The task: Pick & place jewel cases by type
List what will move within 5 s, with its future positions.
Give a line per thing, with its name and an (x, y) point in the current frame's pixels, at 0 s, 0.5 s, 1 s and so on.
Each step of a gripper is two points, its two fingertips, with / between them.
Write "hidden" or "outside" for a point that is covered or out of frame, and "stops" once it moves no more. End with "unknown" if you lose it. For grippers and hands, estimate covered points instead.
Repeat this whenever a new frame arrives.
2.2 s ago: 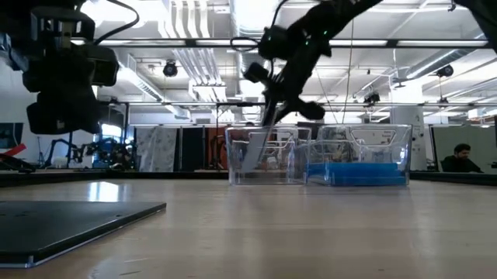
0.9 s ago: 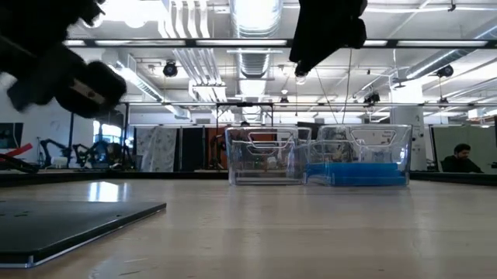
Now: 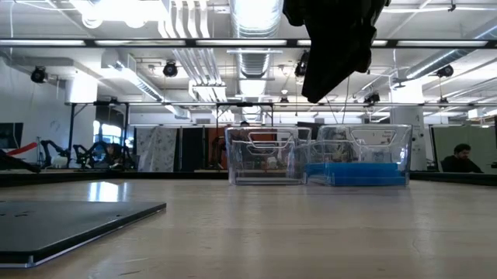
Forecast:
black slim jewel case: (35, 223) (130, 201) (169, 192) (169, 192) (167, 186) (163, 167) (167, 139) (181, 106) (266, 88) (267, 151) (267, 176)
black slim jewel case: hidden (12, 217) (27, 211) stops
robot's left gripper: outside outside (112, 131)/(109, 128) (115, 177)/(116, 175) (106, 198)/(104, 196) (85, 210)/(81, 210) (104, 204)/(100, 202) (89, 159)/(89, 155) (115, 115)/(116, 108) (114, 124)/(116, 117) (69, 117)/(66, 109)
robot's right gripper: (306, 98)/(311, 102) (306, 97)/(311, 101) (238, 100)/(259, 120) (213, 171)/(254, 196) (183, 182)/(222, 208) (169, 99)/(198, 129) (159, 104)/(181, 130) (212, 83)/(212, 83) (287, 80)/(287, 80) (274, 110)/(277, 112) (255, 57)/(263, 65)

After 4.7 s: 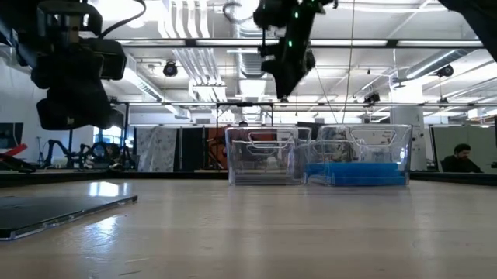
black slim jewel case: (25, 212) (25, 212) (25, 212) (24, 212) (13, 214) (8, 215) (14, 215) (46, 212) (84, 207) (79, 208) (66, 187)
robot's left gripper: (108, 122)/(109, 115) outside (90, 138)/(88, 133) (76, 194)/(72, 194) (31, 206)/(24, 203) (6, 208)/outside (29, 201)/(23, 198) outside (30, 160)/(32, 152) (23, 189)/(28, 181) outside
robot's right gripper: (280, 100)/(286, 98) (249, 56)/(260, 69) outside/(104, 32) outside (44, 185)/(78, 203) (23, 83)/(56, 119) outside (92, 225)/(108, 225) (142, 133)/(165, 150) (144, 190)/(200, 216) (123, 163)/(176, 195)

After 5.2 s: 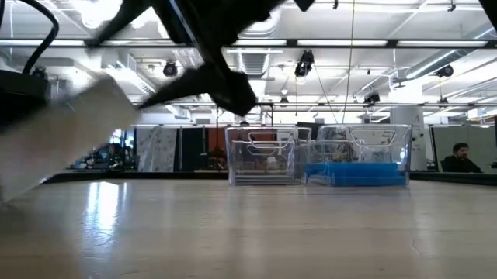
black slim jewel case: (56, 139) (66, 138) (189, 99) (216, 118) (243, 137) (270, 157) (268, 173) stops
robot's left gripper: outside outside outside (32, 120)/(32, 108) (40, 126)/(41, 114) (63, 108)/(65, 96) (140, 77)/(143, 66) outside outside (132, 7)/outside (118, 111)/(117, 103)
robot's right gripper: (91, 73)/(136, 121) (75, 103)/(115, 144) (194, 78)/(194, 78) (270, 67)/(270, 67) (268, 95)/(272, 90) (290, 11)/(303, 18) (351, 22)/(367, 29) outside outside outside (382, 22)/(371, 45)

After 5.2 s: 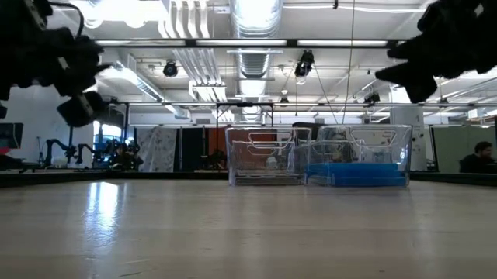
robot's left gripper: (110, 82)/(107, 73) (97, 50)/(92, 40) (97, 51)/(92, 41) (96, 55)/(91, 45) stops
robot's right gripper: (385, 53)/(375, 72) (405, 98)/(392, 110) (382, 65)/(381, 80) (382, 65)/(381, 80) (384, 64)/(382, 79) (431, 30)/(405, 41) (425, 39)/(401, 52) stops

